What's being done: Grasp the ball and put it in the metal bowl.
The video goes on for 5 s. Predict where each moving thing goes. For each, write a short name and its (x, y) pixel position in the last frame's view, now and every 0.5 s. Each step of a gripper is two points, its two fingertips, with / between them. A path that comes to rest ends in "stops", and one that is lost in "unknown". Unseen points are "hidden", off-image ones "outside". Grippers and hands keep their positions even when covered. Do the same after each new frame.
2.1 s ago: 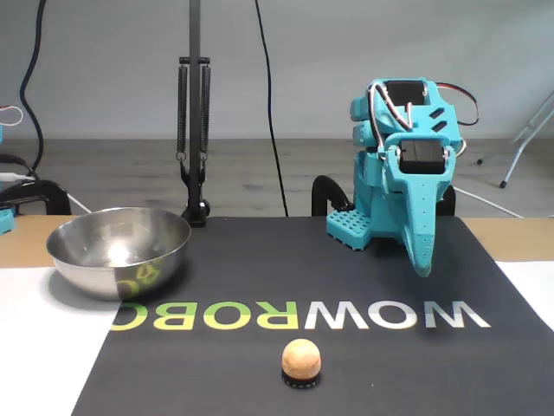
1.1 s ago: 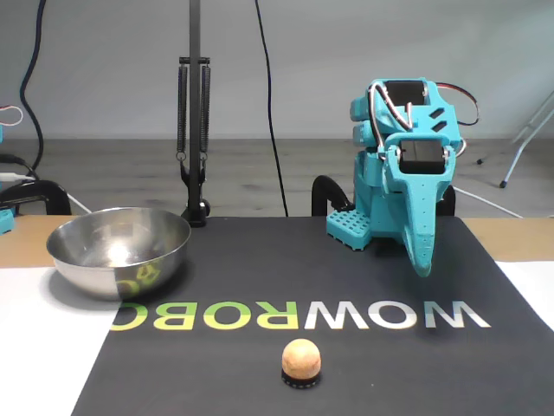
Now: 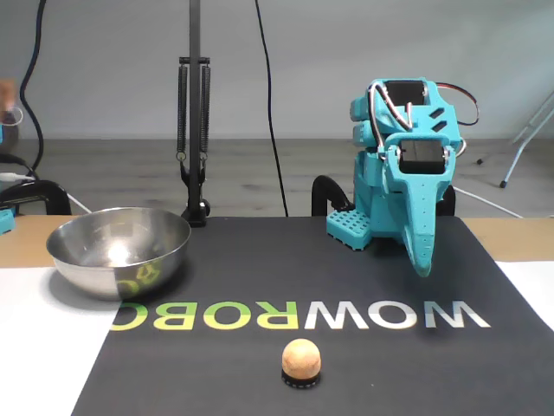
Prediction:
gripper: (422, 270)/(422, 270) (422, 271)/(422, 271) (422, 271)/(422, 271) (423, 267)/(423, 267) (432, 225)/(432, 225) (415, 193)/(415, 193) (417, 214)/(417, 214) (414, 249)/(414, 249) (413, 252)/(413, 252) (408, 253)/(408, 253) (403, 263)/(403, 263)

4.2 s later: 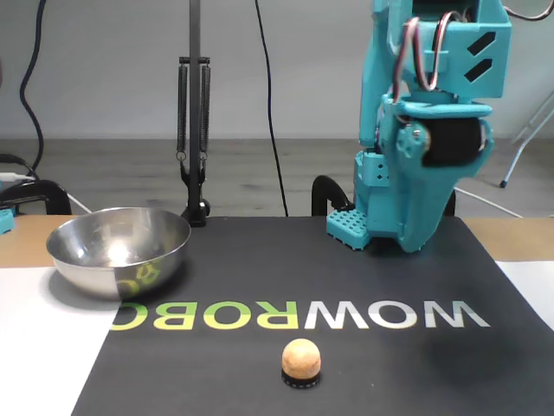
gripper: (411, 252)/(411, 252) (406, 253)/(406, 253) (392, 268)/(392, 268) (366, 266)/(366, 266) (357, 265)/(357, 265) (341, 263)/(341, 263) (316, 260)/(316, 260) (288, 279)/(303, 282) (284, 281)/(330, 291) (284, 280)/(331, 291) (284, 279)/(351, 294)

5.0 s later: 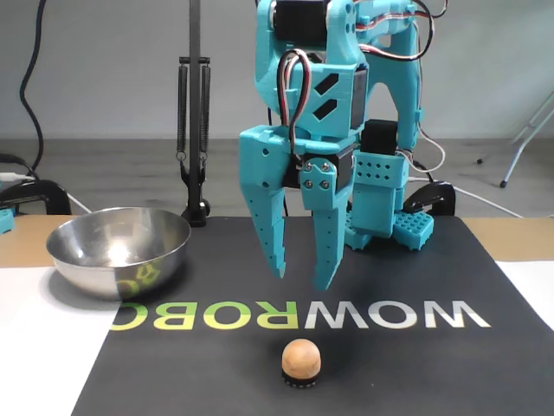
gripper: (284, 279)/(351, 294) (284, 280)/(355, 295) (277, 290)/(347, 307) (275, 304)/(343, 322) (273, 312)/(342, 330) (271, 324)/(339, 342) (283, 330)/(353, 347) (288, 331)/(360, 348) (285, 340)/(357, 358) (290, 347)/(364, 365) (286, 367)/(359, 386)

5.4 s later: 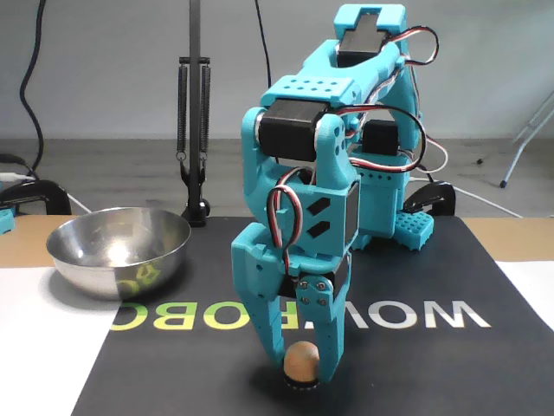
wooden ball on a black bottle cap: (303, 364) (306, 356) (310, 325) (314, 259) (328, 225) (313, 215) (292, 209) (270, 204) (232, 193) (203, 185) (185, 184)
gripper: (286, 367)/(359, 386) (290, 360)/(355, 376) (293, 341)/(357, 356) (298, 268)/(364, 281) (315, 231)/(383, 245) (308, 220)/(371, 234) (284, 213)/(308, 235) (274, 209)/(245, 228) (241, 199)/(189, 210) (213, 188)/(157, 194) (196, 188)/(140, 194)

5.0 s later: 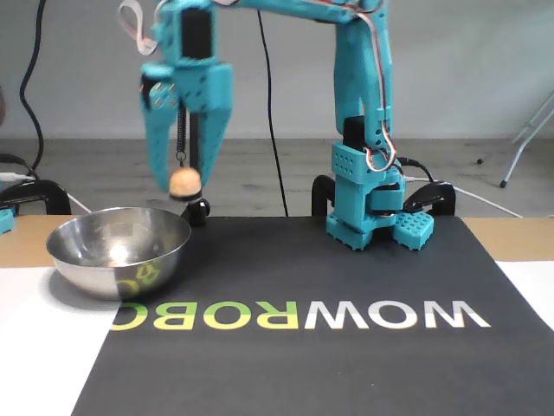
wooden ball on a black bottle cap: (185, 184) (153, 190) (125, 196) (117, 205) (128, 225) (138, 245) (117, 259) (124, 259) stops
gripper: (196, 188)/(140, 194) (163, 201)/(106, 202) (136, 201)/(79, 200) (129, 209)/(72, 208) (129, 209)/(72, 208) (129, 206)/(51, 204) (129, 206)/(51, 204) (129, 210)/(88, 209) (136, 206)/(136, 206) (160, 191)/(160, 191) (253, 184)/(253, 184)

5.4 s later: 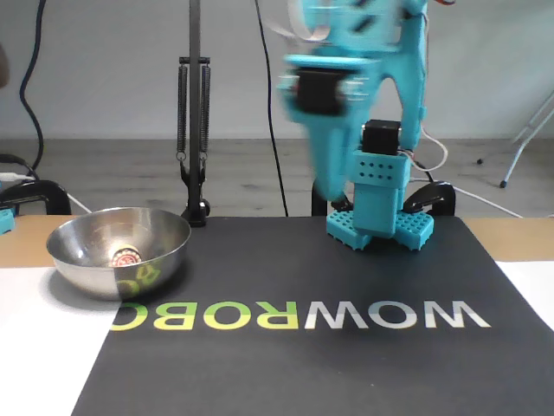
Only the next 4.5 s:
gripper: (330, 201)/(330, 201) (432, 209)/(432, 209) (483, 245)/(483, 245) (475, 269)/(475, 269) (468, 266)/(468, 266) (451, 262)/(451, 262) (437, 271)/(437, 271) stops

